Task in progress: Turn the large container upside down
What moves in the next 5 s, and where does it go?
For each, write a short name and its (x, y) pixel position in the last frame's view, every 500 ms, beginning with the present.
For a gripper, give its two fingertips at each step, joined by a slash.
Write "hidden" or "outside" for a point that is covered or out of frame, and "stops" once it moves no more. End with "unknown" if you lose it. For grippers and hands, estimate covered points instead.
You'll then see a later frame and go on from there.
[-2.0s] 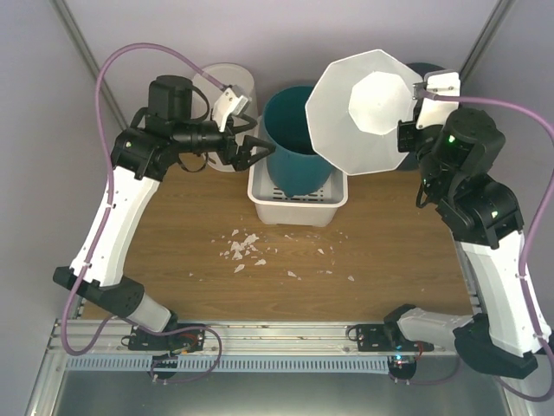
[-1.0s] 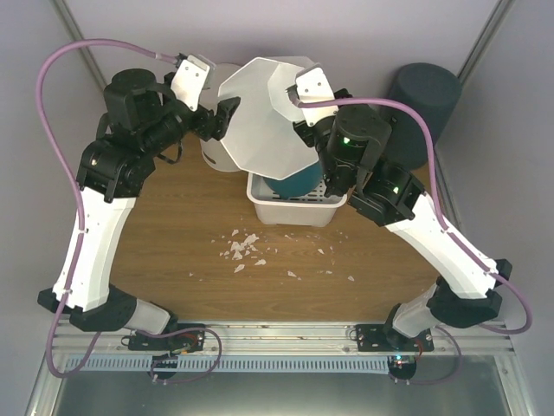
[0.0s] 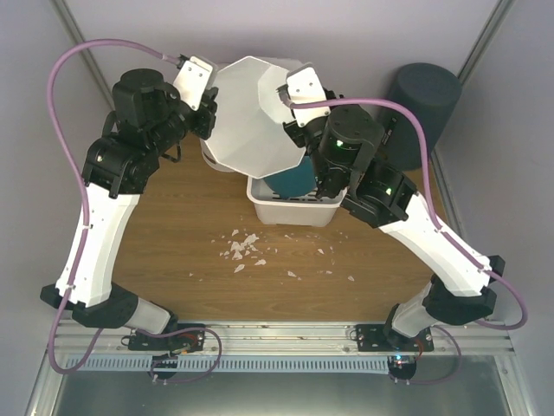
white octagonal bin: (264, 111) (255, 112) (241, 103) (207, 80) (181, 80) (163, 120) (174, 150) (174, 170) (169, 158) (181, 161) (220, 190)
robot's left gripper: (216, 90)/(216, 90) (205, 84)/(205, 84) (183, 73)/(183, 73) (168, 68)/(168, 68) (156, 93)/(156, 94) (161, 148)/(161, 148) (172, 179)/(172, 179) (178, 190)/(178, 190) (171, 191)/(171, 191) (173, 210)/(173, 210) (179, 240)/(179, 240)
robot's right gripper: (304, 84)/(313, 80) (299, 81)/(328, 69) (297, 92)/(325, 76) (280, 130)/(303, 110) (270, 148)/(293, 128) (250, 148)/(278, 129) (222, 146)/(244, 131) (207, 132)/(225, 119) (197, 136)/(212, 126) (201, 122)/(215, 112) (304, 72)/(339, 56)

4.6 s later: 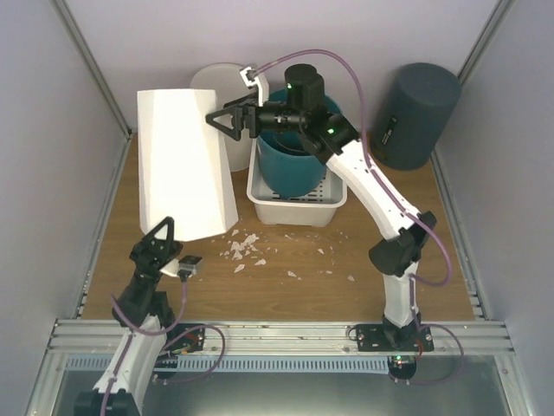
white octagonal bin: (184, 166) (232, 198) (280, 231) (329, 219) (378, 196) (412, 183) (423, 180) stops
robot's left gripper: (172, 217)/(172, 217) (186, 244)/(186, 244) (229, 266)/(230, 266) (279, 235)/(279, 235) (334, 219)/(334, 219) (379, 200)/(379, 200) (397, 197)/(397, 197) (406, 201)/(406, 201) (404, 209)/(404, 209) stops
robot's right gripper: (208, 118)/(225, 107) (357, 65)/(398, 51) (346, 92)/(392, 84) (396, 89)/(448, 88) (431, 99)/(481, 104) (436, 98)/(487, 106) (413, 95)/(465, 102) (399, 97)/(450, 105) (448, 91)/(495, 102) (454, 96)/(492, 108) (452, 99)/(484, 112)

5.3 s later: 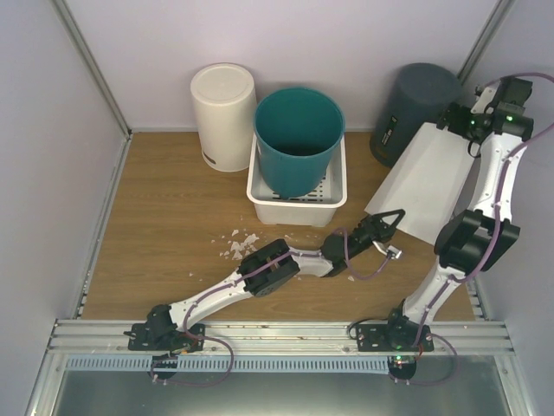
white octagonal bin: (422, 185) (421, 188) (419, 190) (418, 192) (415, 199) (406, 220) (398, 227) (400, 225) (414, 214) (427, 206) (427, 204)
robot's left gripper: (405, 214)/(405, 214) (403, 220)/(404, 220) (399, 223)/(401, 224) (389, 230)/(389, 233) (379, 240)/(378, 243) (372, 252)/(370, 256) (365, 253)/(359, 262) (367, 252)/(360, 264) (389, 236)/(376, 254) (375, 225)/(364, 249) (373, 197)/(368, 233)
robot's right gripper: (438, 117)/(468, 129) (431, 120)/(464, 130) (427, 122)/(460, 131) (423, 128)/(457, 136) (417, 134)/(452, 140) (400, 158)/(433, 166) (396, 164)/(429, 172) (395, 173)/(430, 181) (406, 162)/(445, 170) (390, 211)/(425, 221) (395, 233)/(430, 249)

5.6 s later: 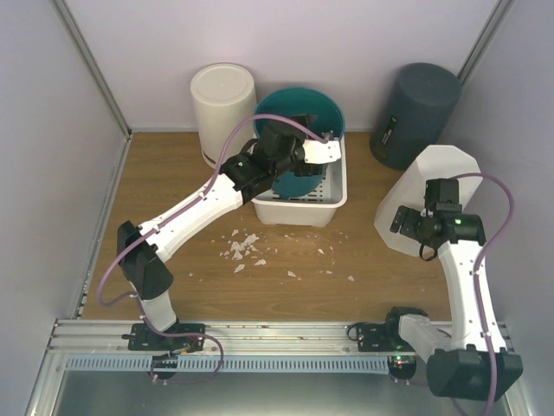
white octagonal bin: (428, 201) (426, 184) stops
large teal bucket: (297, 141) (298, 141) (299, 142) (298, 141) (298, 141) (297, 125) (293, 105) (283, 90) (286, 131) (316, 220) (316, 253)
robot's left gripper: (315, 118)/(323, 156) (312, 114)/(319, 152) (311, 119)/(316, 157) (310, 138)/(311, 170) (309, 156)/(309, 171) (303, 171)/(303, 173) (313, 166)/(312, 168) (290, 126)/(291, 129) (269, 164)/(269, 166) (286, 203)/(286, 204) (282, 225)/(282, 225)
robot's right gripper: (398, 222)/(433, 236) (393, 205)/(427, 215) (391, 199)/(425, 209) (390, 192)/(424, 201) (386, 197)/(420, 206) (384, 199)/(417, 208) (384, 198)/(417, 207) (394, 175)/(429, 184) (409, 158)/(449, 167) (417, 165)/(458, 175) (407, 180)/(445, 191)

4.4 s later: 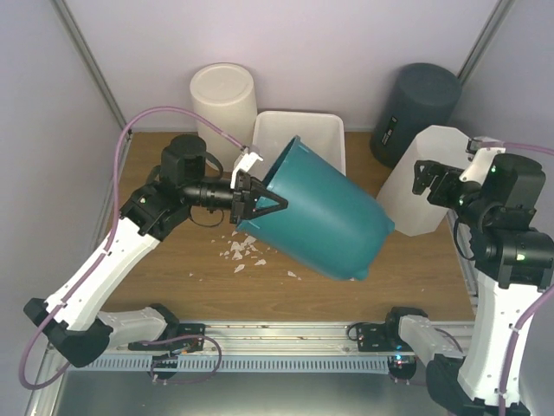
large teal bucket: (317, 212) (314, 250) (325, 264) (338, 269) (346, 267) (344, 249) (336, 243) (324, 244) (318, 246) stops
robot's left gripper: (285, 201)/(286, 202) (282, 222)/(282, 222) (290, 234)/(290, 233) (315, 231)/(315, 231) (322, 228)/(322, 227) (311, 214)/(311, 213) (297, 210)/(296, 209) (281, 216)/(280, 215) (275, 220)/(275, 218) (270, 228)/(268, 223) (266, 232)/(264, 228)
robot's right gripper: (417, 163)/(458, 173) (410, 176)/(448, 187) (402, 184)/(438, 197) (403, 182)/(438, 197) (393, 194)/(426, 209) (380, 216)/(409, 231) (381, 216)/(410, 231) (386, 226)/(416, 243) (385, 237)/(413, 258) (378, 231)/(404, 251) (373, 225)/(397, 243)

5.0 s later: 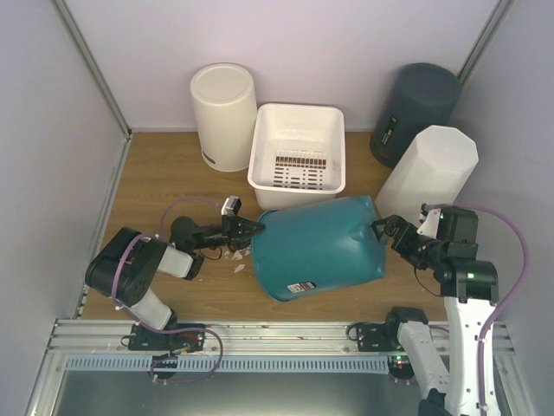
large teal bucket: (318, 248) (320, 253) (326, 243) (321, 240) (305, 242) (303, 242) (274, 239) (230, 225) (212, 219) stops
robot's left gripper: (265, 232)/(264, 229) (266, 239)/(266, 238) (266, 252)/(266, 251) (263, 258)/(266, 254) (251, 252)/(261, 248) (223, 226)/(238, 222) (166, 175)/(181, 171) (130, 184)/(154, 185) (136, 184)/(163, 195) (152, 172)/(174, 198) (189, 176)/(205, 209)
robot's right gripper: (373, 224)/(397, 242) (370, 218)/(393, 235) (368, 210)/(388, 224) (363, 215)/(381, 228) (356, 229)/(373, 242) (353, 220)/(368, 233) (296, 225)/(316, 231) (244, 205)/(269, 208) (203, 166)/(229, 167) (245, 151)/(276, 150) (269, 164)/(301, 167)

